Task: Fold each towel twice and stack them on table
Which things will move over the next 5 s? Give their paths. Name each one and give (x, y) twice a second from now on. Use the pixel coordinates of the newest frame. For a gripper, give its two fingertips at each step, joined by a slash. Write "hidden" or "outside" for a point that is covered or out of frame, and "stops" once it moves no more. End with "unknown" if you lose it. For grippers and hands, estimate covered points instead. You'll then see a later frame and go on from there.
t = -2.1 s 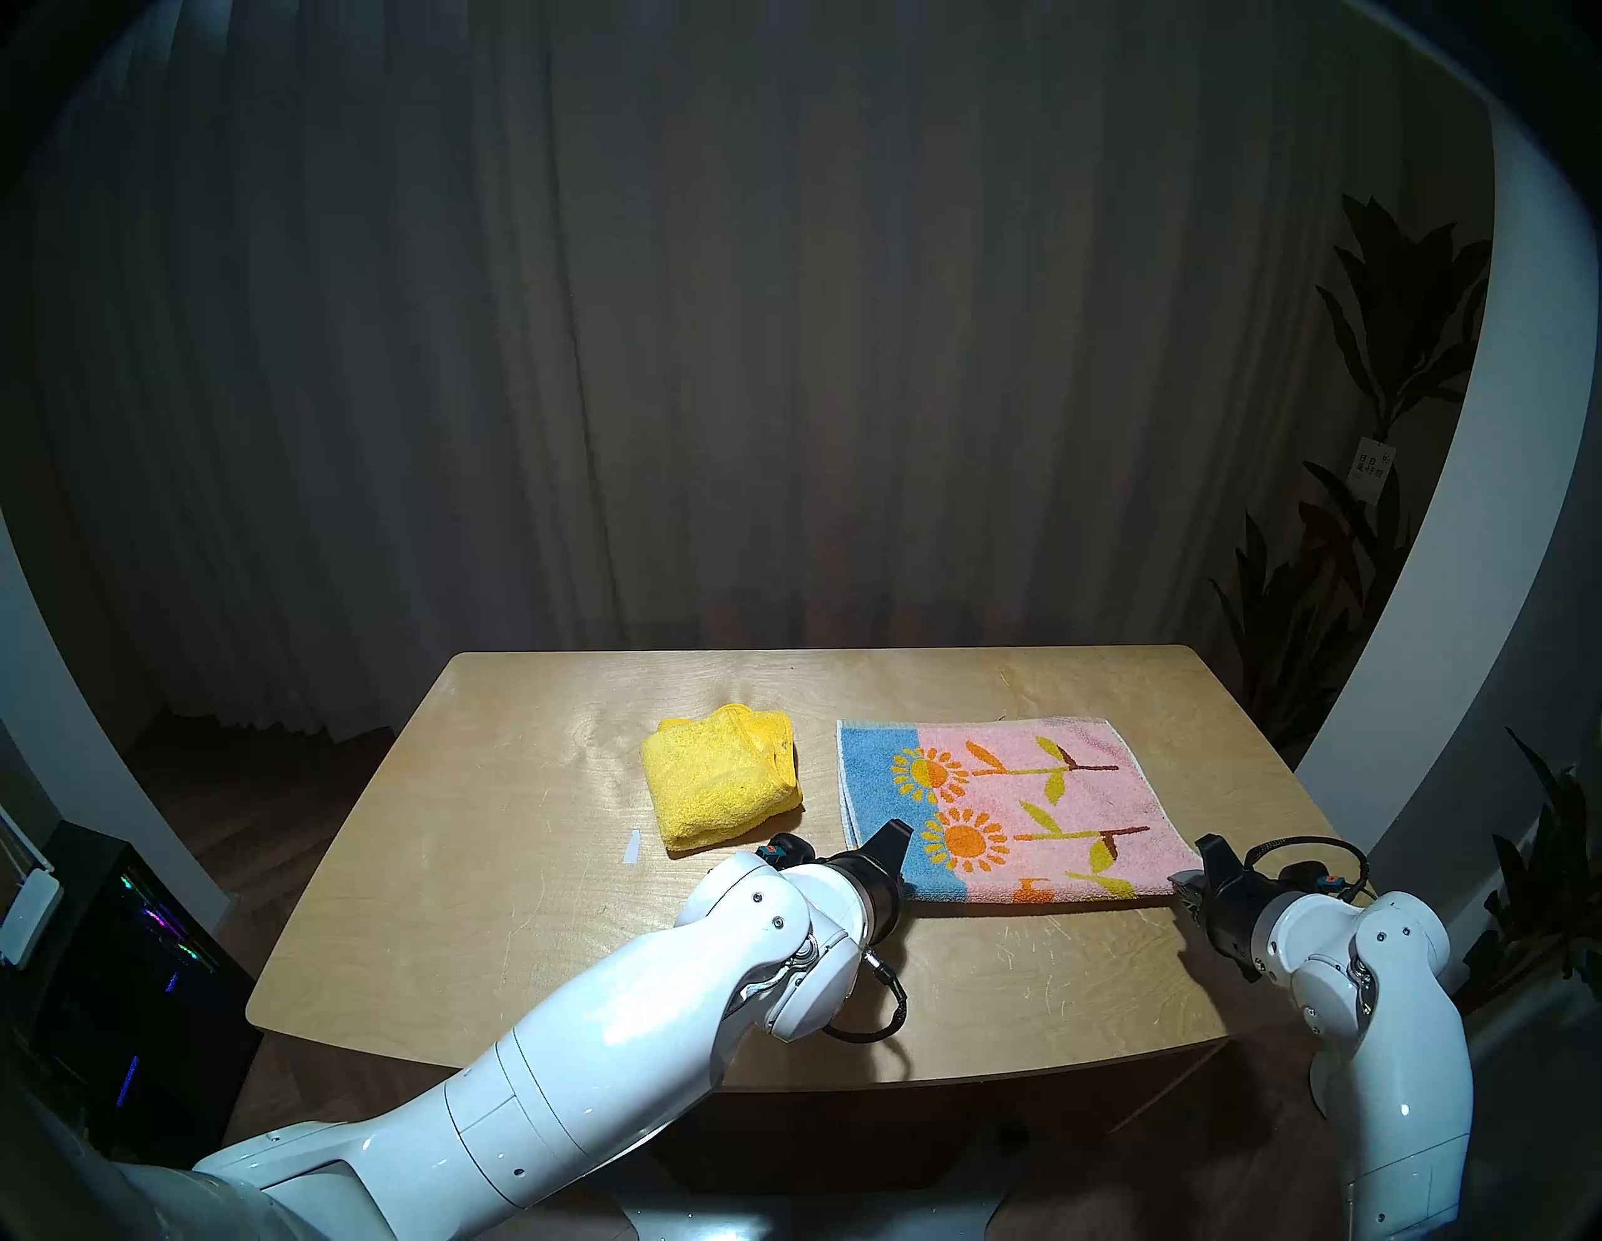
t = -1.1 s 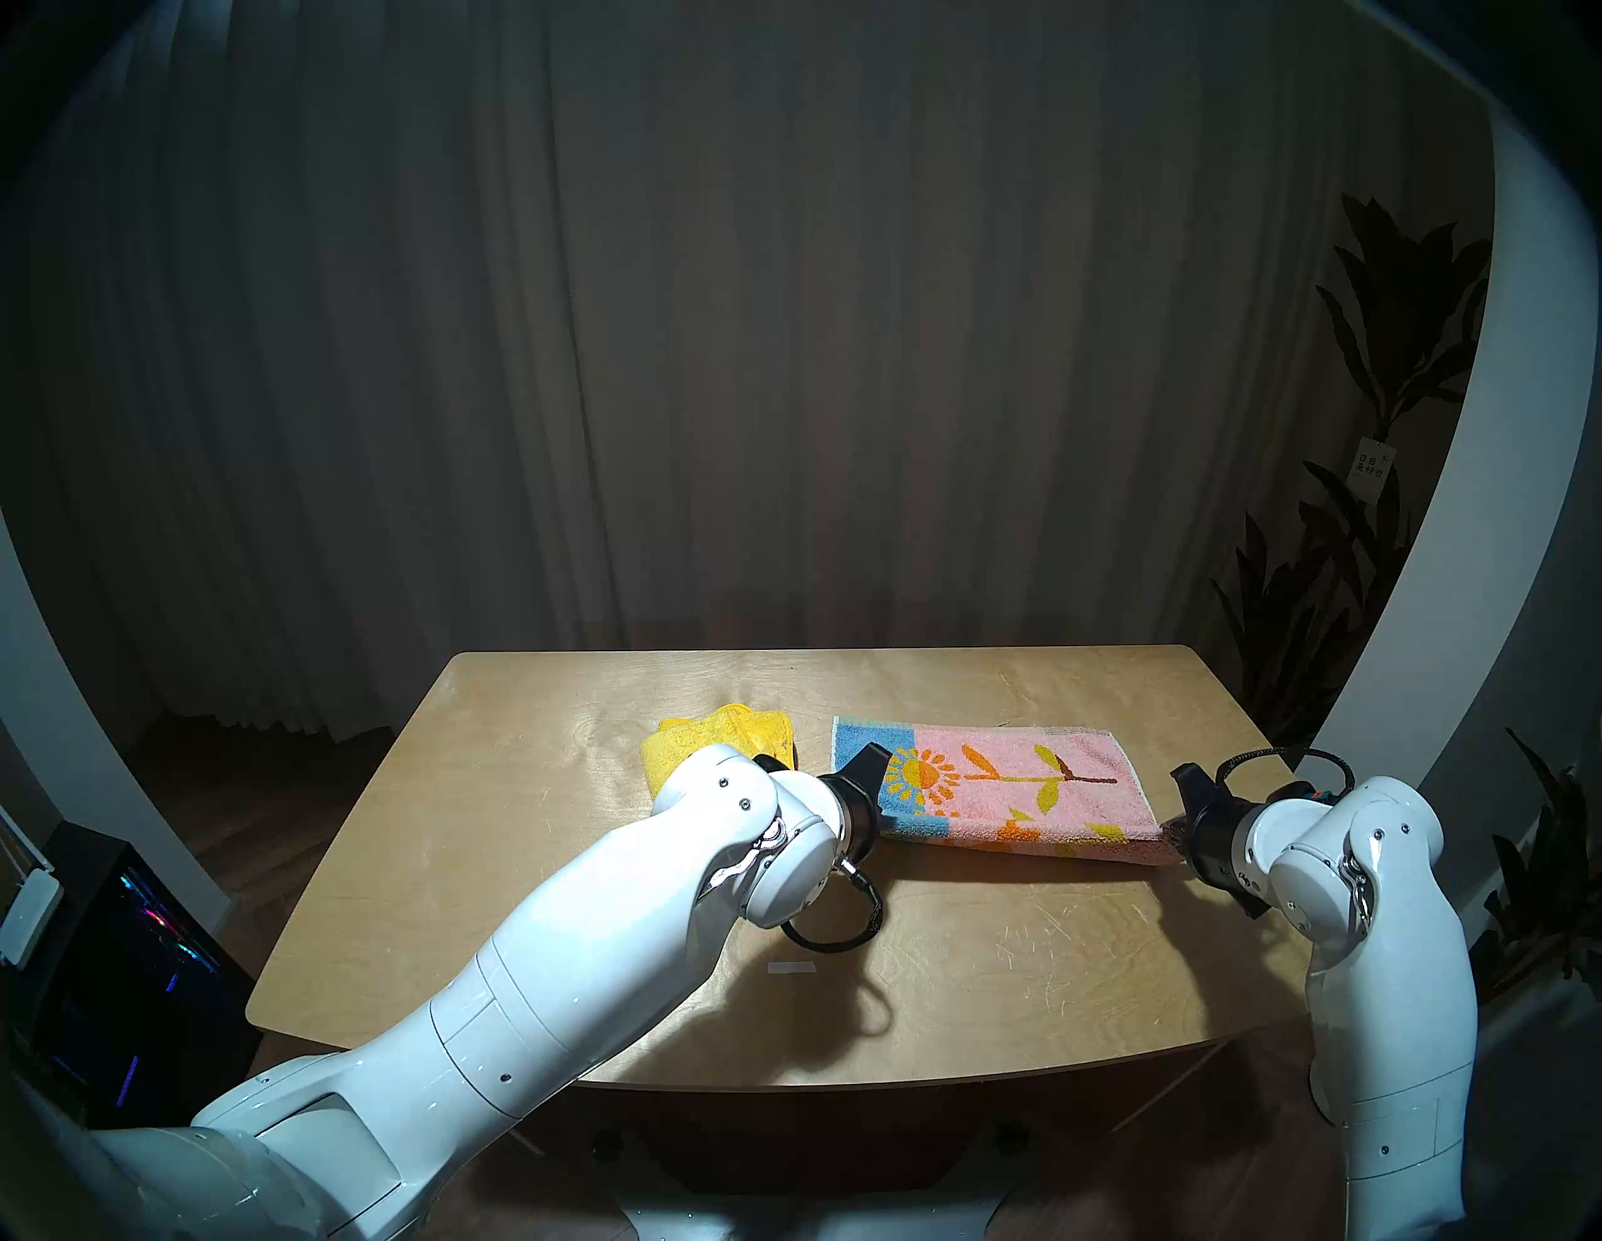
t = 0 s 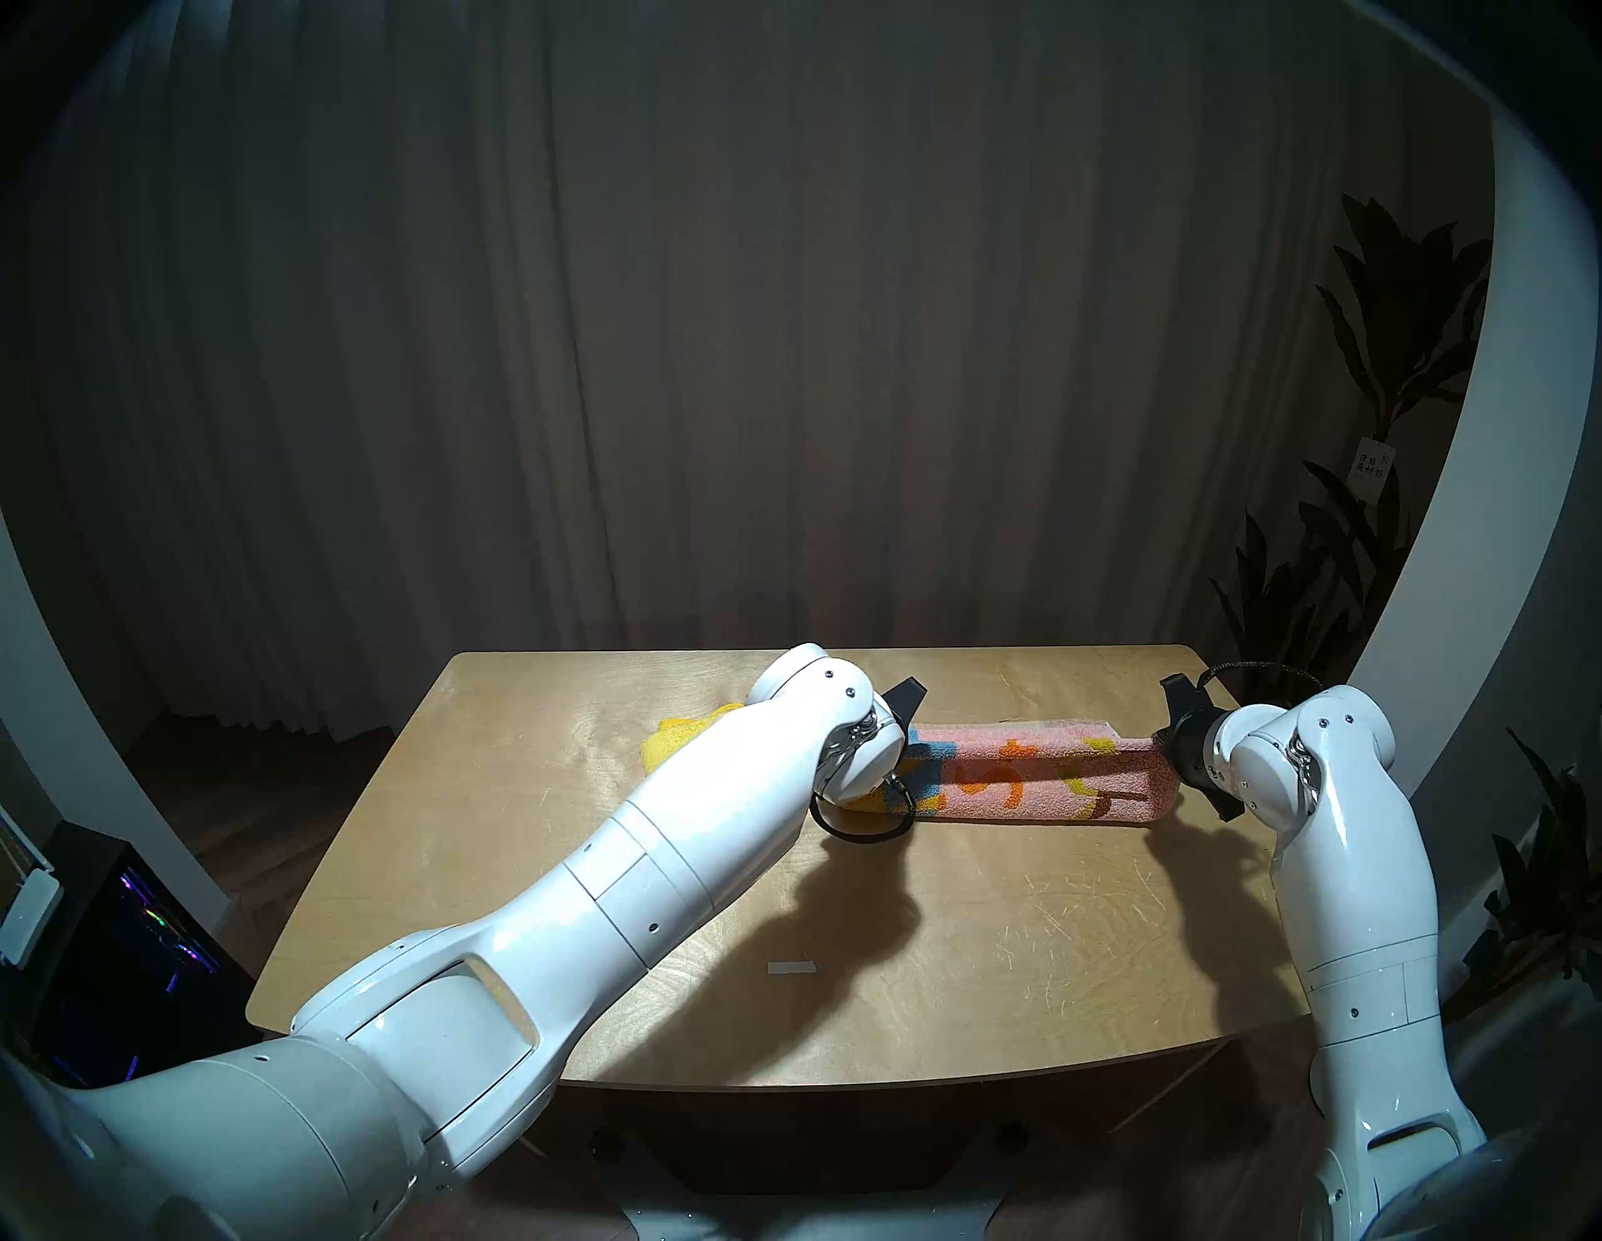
pink and blue patterned towel: (1001, 773) (989, 768) (969, 763) stops
robot's left gripper: (886, 747)/(888, 746) (882, 756)/(883, 754) (865, 734)/(873, 727) (855, 736)/(899, 693) (886, 734)/(932, 688) (873, 672)/(923, 627) (796, 613)/(845, 566) (702, 623)/(745, 574) (647, 628)/(688, 579) (607, 670)/(642, 622) (579, 693)/(605, 645)
robot's right gripper: (1157, 742)/(1156, 740) (1150, 730)/(1150, 728) (1154, 736)/(1128, 676) (1148, 717)/(1122, 658) (1165, 701)/(1144, 640) (1162, 756)/(1140, 695) (1121, 813)/(1096, 752) (1133, 835)/(1106, 774) (1129, 847)/(1101, 788) (1123, 826)/(1095, 771) (1118, 800)/(1093, 749)

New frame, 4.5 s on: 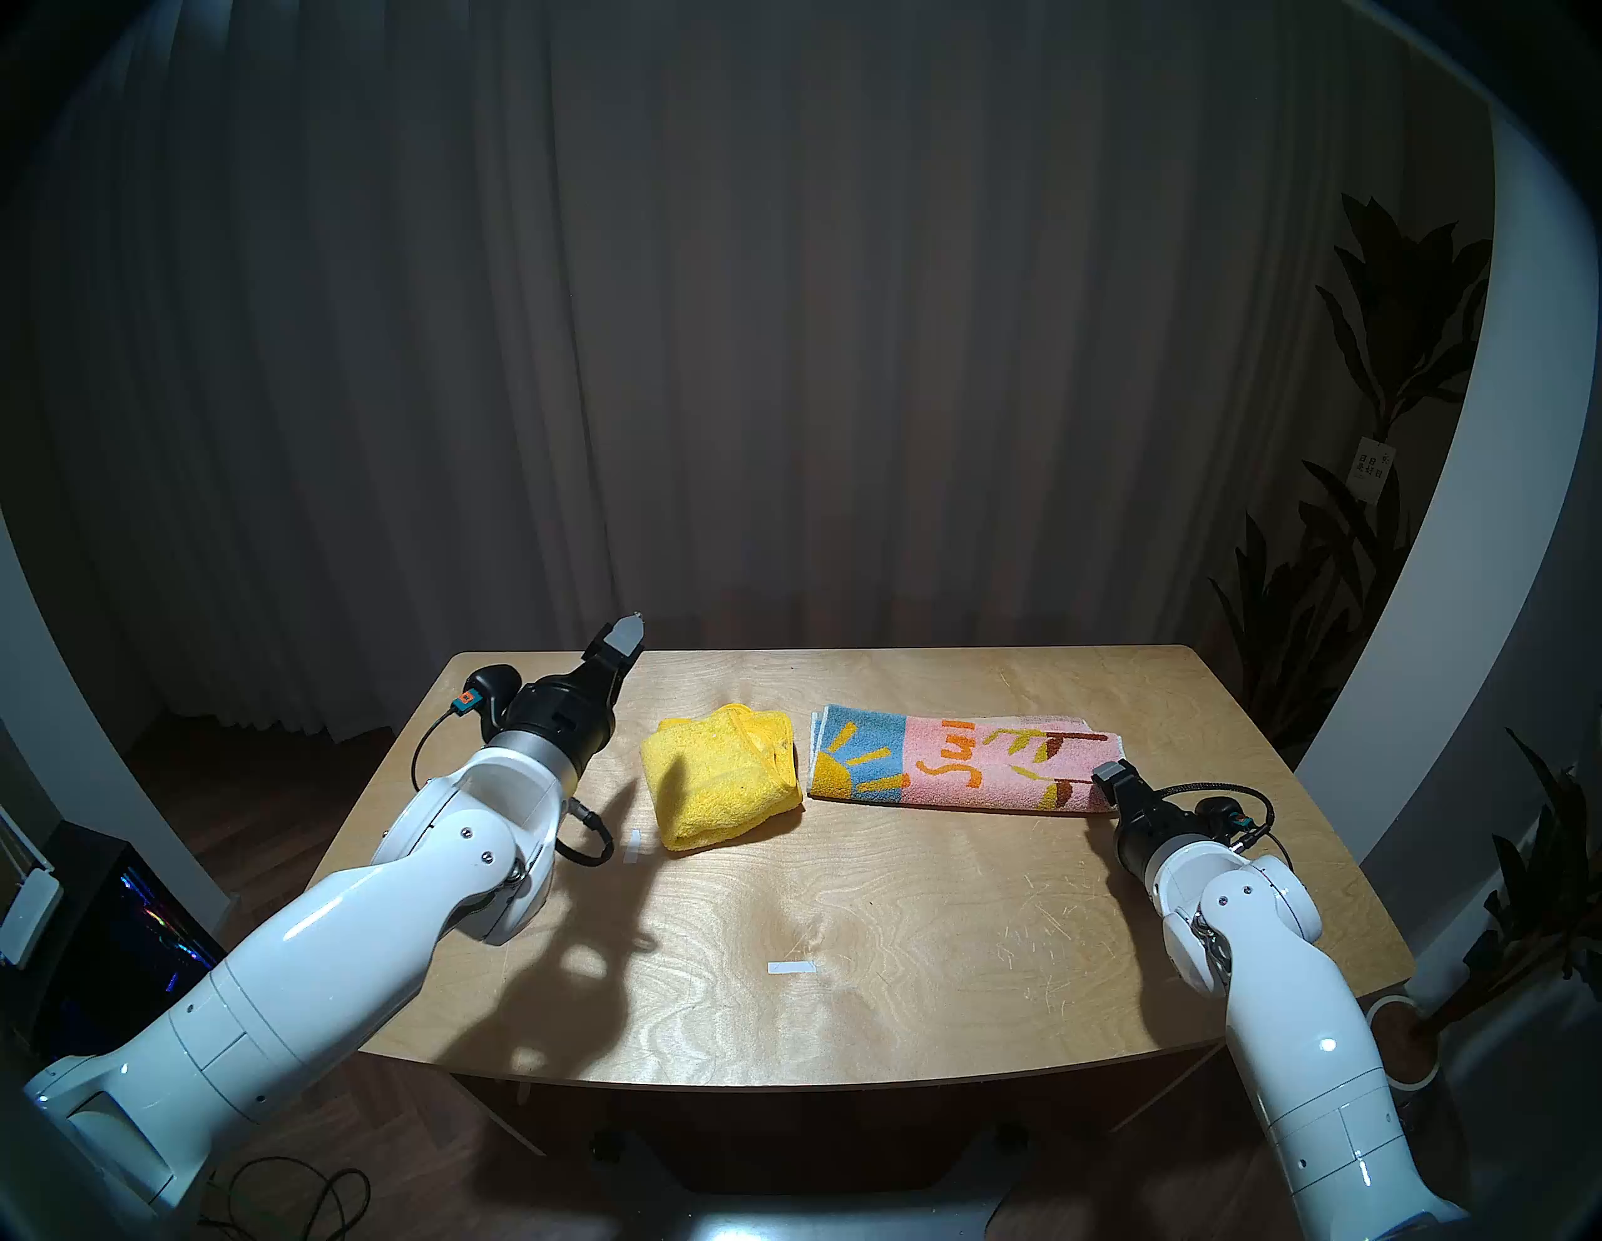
pink and blue patterned towel: (969, 763) (963, 759) (958, 756) (955, 755) (946, 753) (971, 763) (956, 758) (917, 751) (883, 746) (868, 749) (866, 753)
robot's left gripper: (607, 670)/(642, 622) (579, 693)/(605, 645) (564, 714)/(588, 665) (551, 720)/(575, 670) (544, 730)/(568, 679) (536, 734)/(556, 680) (513, 747)/(530, 691) (479, 759)/(491, 700) (453, 759)/(459, 699) (440, 767)/(443, 706) (433, 776)/(433, 714)
robot's right gripper: (1123, 826)/(1095, 771) (1118, 800)/(1093, 749) (1107, 790)/(1081, 740) (1097, 790)/(1069, 741) (1069, 779)/(1065, 773) (1107, 764)/(1102, 761) (1066, 720)/(1061, 719) (984, 713)/(980, 715) (918, 709)/(916, 712) (866, 724)/(864, 728) (849, 756)/(848, 760)

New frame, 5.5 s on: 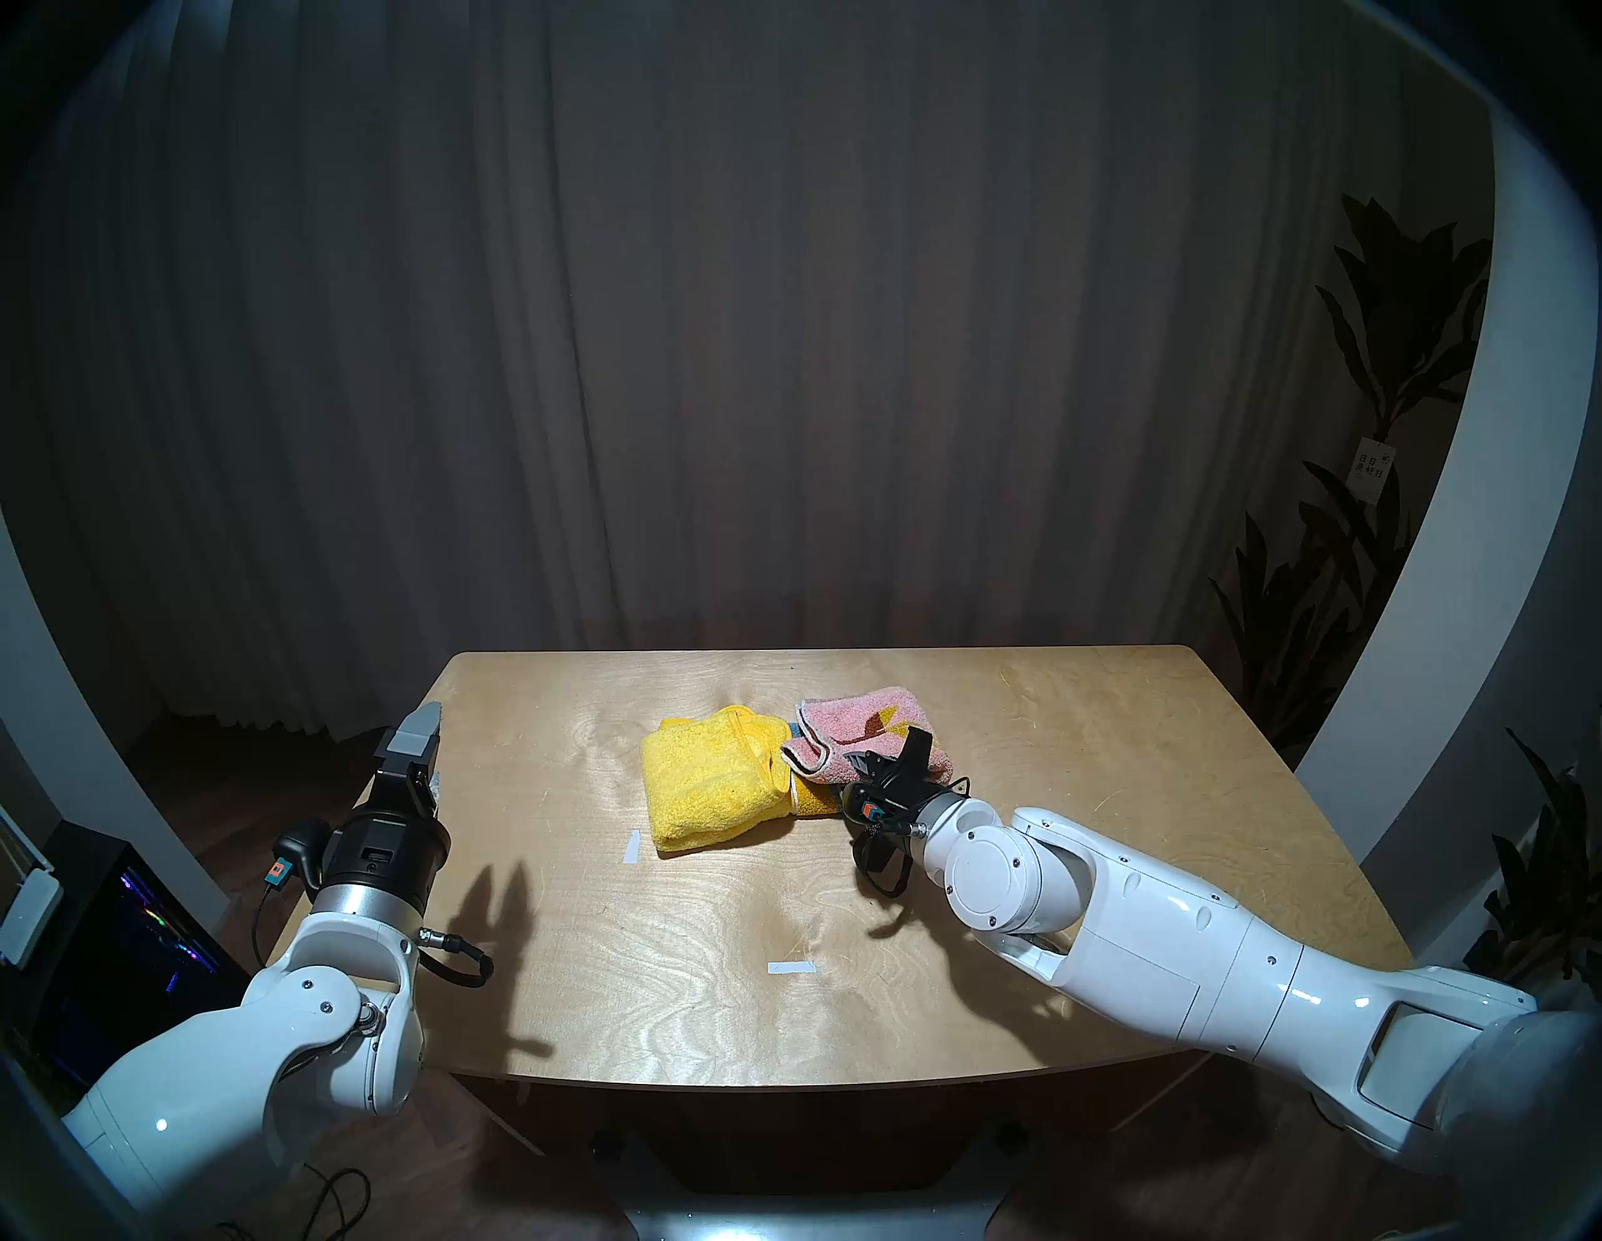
robot's left gripper: (440, 770)/(441, 709) (451, 779)/(454, 718) (466, 755)/(471, 697) (514, 760)/(523, 704) (553, 767)/(563, 708) (554, 775)/(549, 707) (570, 830)/(560, 761) (571, 859)/(564, 796) (610, 908)/(610, 849) (604, 895)/(608, 837) (617, 871)/(625, 822)
robot's right gripper: (840, 762)/(836, 771) (850, 752)/(822, 817) (872, 744)/(829, 807) (942, 726)/(882, 760) (979, 758)/(922, 751) (948, 812)/(905, 774) (887, 838)/(851, 787) (824, 831)/(792, 776) (797, 827)/(766, 771) (786, 812)/(757, 753) (763, 822)/(731, 762)

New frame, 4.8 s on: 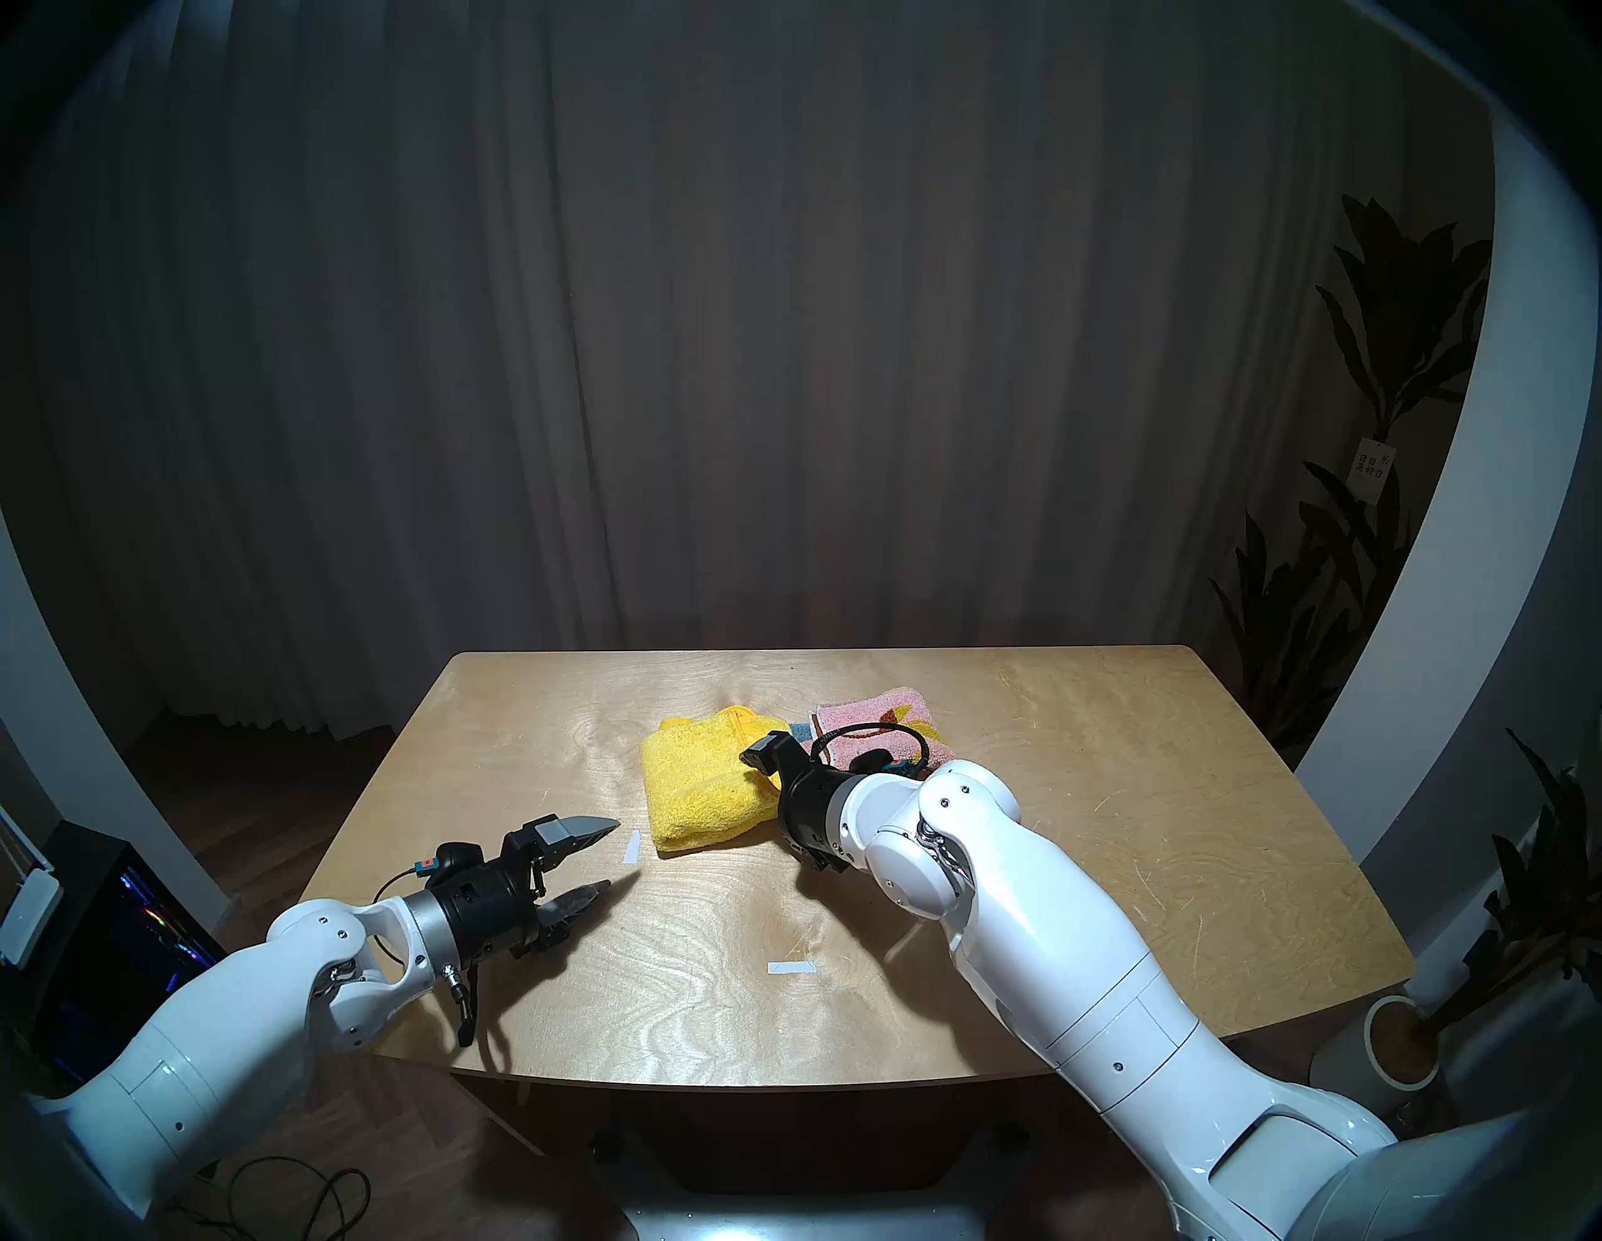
robot's left gripper: (612, 882)/(619, 829) (628, 861)/(636, 813) (649, 843)/(660, 799) (658, 835)/(673, 796) (659, 830)/(671, 800) (661, 828)/(677, 790) (672, 813)/(677, 801) (674, 809)/(675, 807) (678, 816)/(678, 814) (650, 808)/(651, 807) (635, 794)/(636, 792)
robot's right gripper: (771, 820)/(739, 760) (763, 819)/(730, 759) (766, 812)/(734, 750) (762, 819)/(731, 758) (760, 828)/(728, 768) (758, 820)/(728, 766) (759, 824)/(731, 776) (742, 804)/(738, 796) (731, 778)/(726, 771) (725, 762)/(721, 755) (720, 758)/(716, 750)

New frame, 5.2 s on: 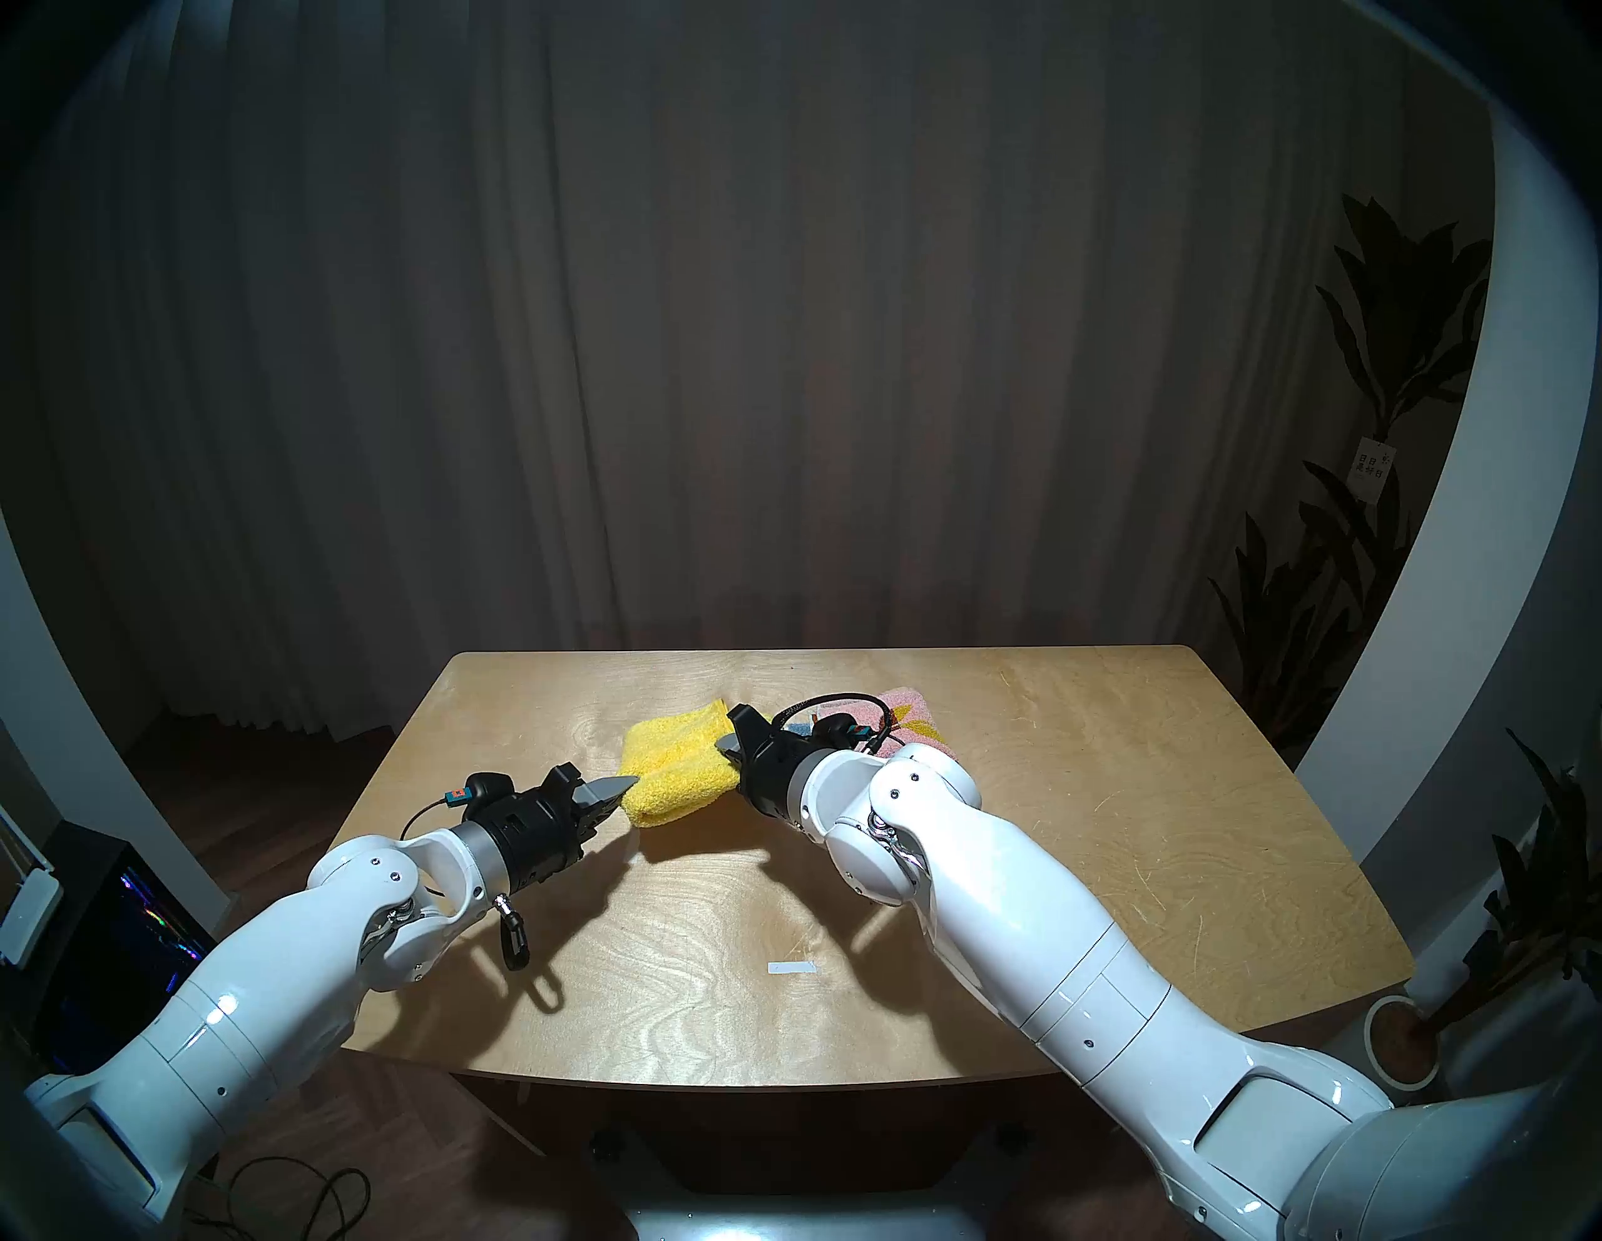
yellow towel: (686, 761) (701, 731) (789, 703) (851, 713) (855, 718) (866, 723) stops
robot's left gripper: (634, 786)/(634, 785) (637, 757)/(638, 755) (662, 745)/(663, 744) (707, 743)/(708, 742) (706, 730)/(707, 729) (699, 722)/(700, 720) (692, 722)/(693, 721) (688, 727)/(689, 726) (671, 741)/(671, 739) (654, 747)/(655, 746) (627, 733)/(627, 732)
robot's right gripper: (721, 751)/(717, 744) (735, 721)/(731, 714) (803, 686)/(800, 679) (874, 701)/(871, 694) (883, 735)/(879, 729) (901, 727)/(884, 704) (938, 737)/(902, 689) (941, 762)/(902, 712) (932, 723)/(882, 682) (938, 750)/(872, 720) (990, 676)/(918, 646)

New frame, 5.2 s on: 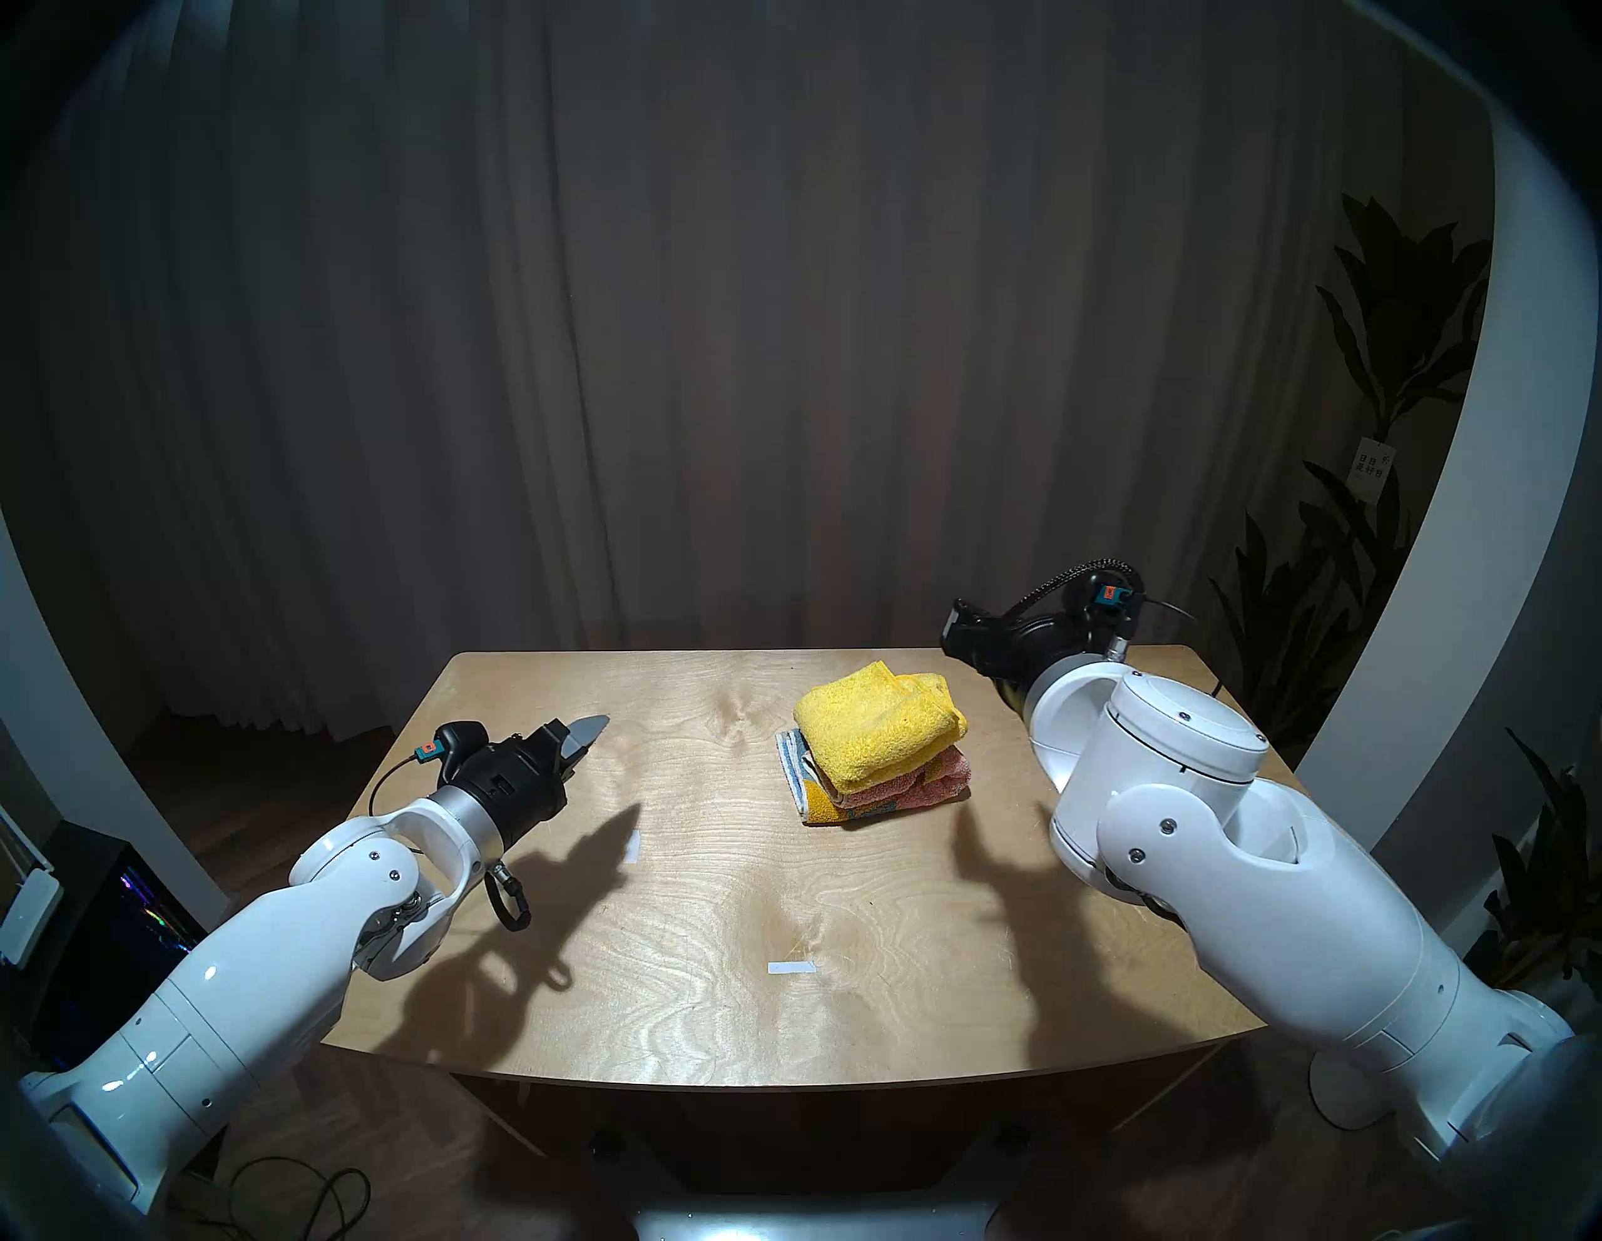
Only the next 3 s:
robot's left gripper: (609, 722)/(610, 721) (557, 689)/(559, 688) (487, 678)/(546, 667) (433, 652)/(507, 661) (408, 648)/(485, 656) (415, 673)/(488, 685) (419, 679)/(490, 691)
robot's right gripper: (1039, 633)/(962, 608) (1069, 600)/(988, 595) (1055, 594)/(977, 600) (1053, 587)/(977, 603) (1083, 599)/(1020, 600) (1063, 617)/(1007, 629) (1075, 589)/(1022, 601)

